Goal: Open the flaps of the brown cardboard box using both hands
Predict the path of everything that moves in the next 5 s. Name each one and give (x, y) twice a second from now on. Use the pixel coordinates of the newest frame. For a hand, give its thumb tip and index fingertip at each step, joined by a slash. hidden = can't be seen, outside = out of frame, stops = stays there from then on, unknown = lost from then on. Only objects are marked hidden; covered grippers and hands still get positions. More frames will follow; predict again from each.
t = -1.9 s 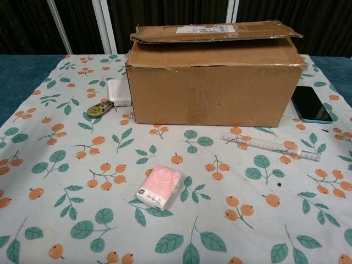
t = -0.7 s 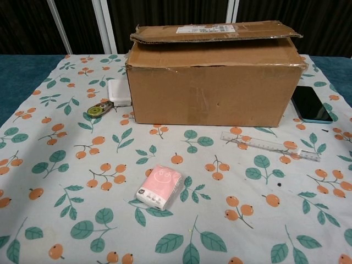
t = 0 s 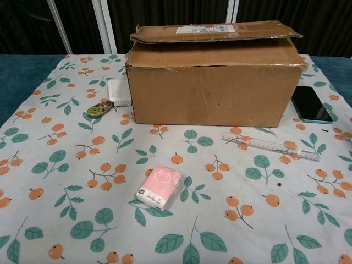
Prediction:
brown cardboard box: (213, 75) (213, 75) (213, 75) (213, 73) (213, 67) (213, 65) (213, 65) (213, 65) (213, 74) stops
left robot hand: (51, 20)/(62, 1) (92, 24)/(105, 28) (124, 29)/(135, 45) (142, 23)/(150, 38) outside outside outside outside outside outside outside

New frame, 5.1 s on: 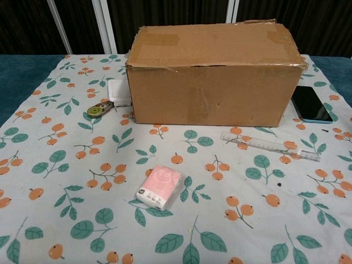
brown cardboard box: (213, 75) (213, 75) (213, 75) (213, 75) (213, 75) (213, 75) (213, 75) (213, 75) (213, 75) (214, 70) (215, 64)
right robot hand: outside outside outside outside outside outside (276, 16)/(261, 21) (276, 22)/(260, 26) (274, 21)/(261, 26) (270, 14)/(261, 16) (268, 1)/(260, 3)

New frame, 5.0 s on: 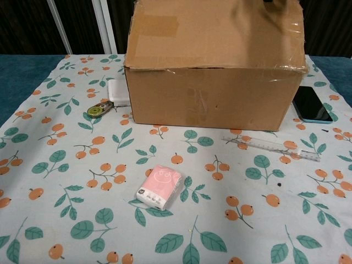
brown cardboard box: (215, 64) (215, 63) (215, 62) (212, 63) (211, 64) (210, 67) (208, 90) stops
right robot hand: (268, 1)/(260, 3) outside outside outside outside outside (255, 10)/(227, 19) outside outside outside outside

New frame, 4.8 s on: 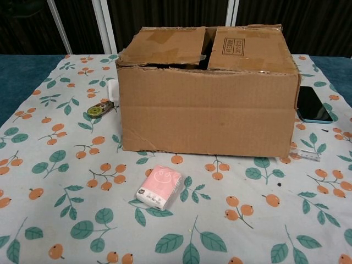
brown cardboard box: (208, 91) (208, 91) (208, 91) (208, 91) (208, 91) (208, 91) (208, 91) (205, 89) (202, 88) (200, 87) (197, 89)
left robot hand: (40, 8)/(54, 0) outside (190, 25)/(208, 30) (203, 45)/(216, 50) (197, 45)/(204, 53) (195, 52)/(202, 59) (200, 54)/(201, 64) (187, 25)/(189, 33) (176, 1)/(179, 8) outside outside

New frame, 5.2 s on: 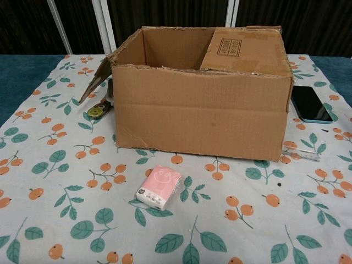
brown cardboard box: (197, 91) (198, 91) (198, 91) (198, 91) (198, 91) (198, 91) (198, 91) (198, 91) (198, 90) (199, 88) (203, 84)
right robot hand: outside outside outside outside (233, 14)/(214, 24) (199, 32)/(185, 45) (205, 50)/(197, 61) (216, 40)/(206, 51) (227, 11)/(217, 24) outside outside

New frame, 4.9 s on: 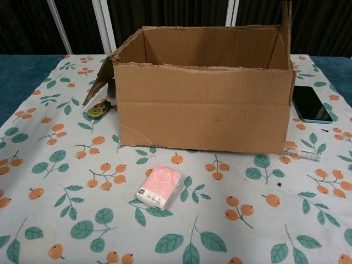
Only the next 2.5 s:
brown cardboard box: (200, 85) (212, 81) (217, 84) (220, 84) (219, 85) (216, 88)

